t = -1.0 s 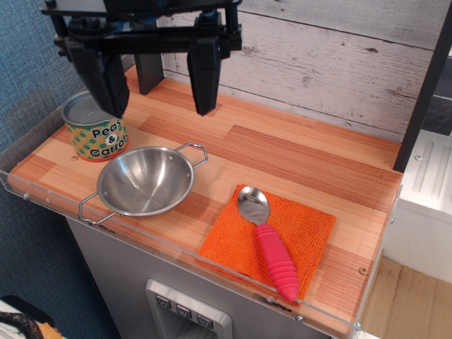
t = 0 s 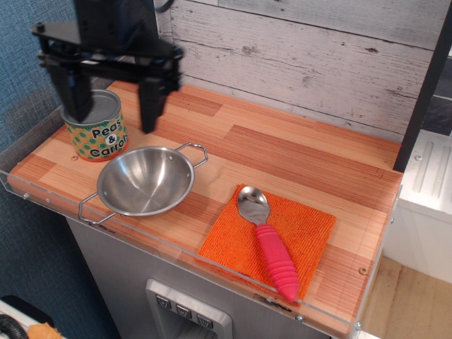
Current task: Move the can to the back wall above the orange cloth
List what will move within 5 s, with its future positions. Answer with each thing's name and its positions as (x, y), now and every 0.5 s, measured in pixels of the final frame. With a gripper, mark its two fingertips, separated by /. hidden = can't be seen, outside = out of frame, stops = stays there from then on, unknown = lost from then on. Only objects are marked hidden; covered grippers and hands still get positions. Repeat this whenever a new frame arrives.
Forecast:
peas and carrots can: (95, 126) (95, 126) (95, 126) (97, 125) (106, 124) (116, 122) (125, 120) (157, 114) (188, 114) (218, 115) (251, 120)
black robot gripper: (81, 120)/(148, 133) (62, 122)/(115, 138) (42, 125)/(83, 144) (31, 125)/(59, 147) (51, 120)/(70, 141) (71, 114)/(81, 134) (91, 108)/(92, 128) (124, 102)/(126, 121) (153, 103)/(155, 124) (183, 102)/(186, 122) (215, 108)/(218, 129)

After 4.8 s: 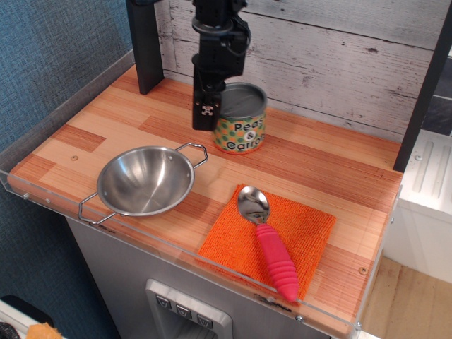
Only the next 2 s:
peas and carrots can: (239, 118) (270, 122) (298, 127) stops
black robot gripper: (203, 109)/(205, 129) (234, 107)/(237, 128) (263, 107)/(266, 128) (245, 99)/(253, 119) (162, 77)/(186, 93)

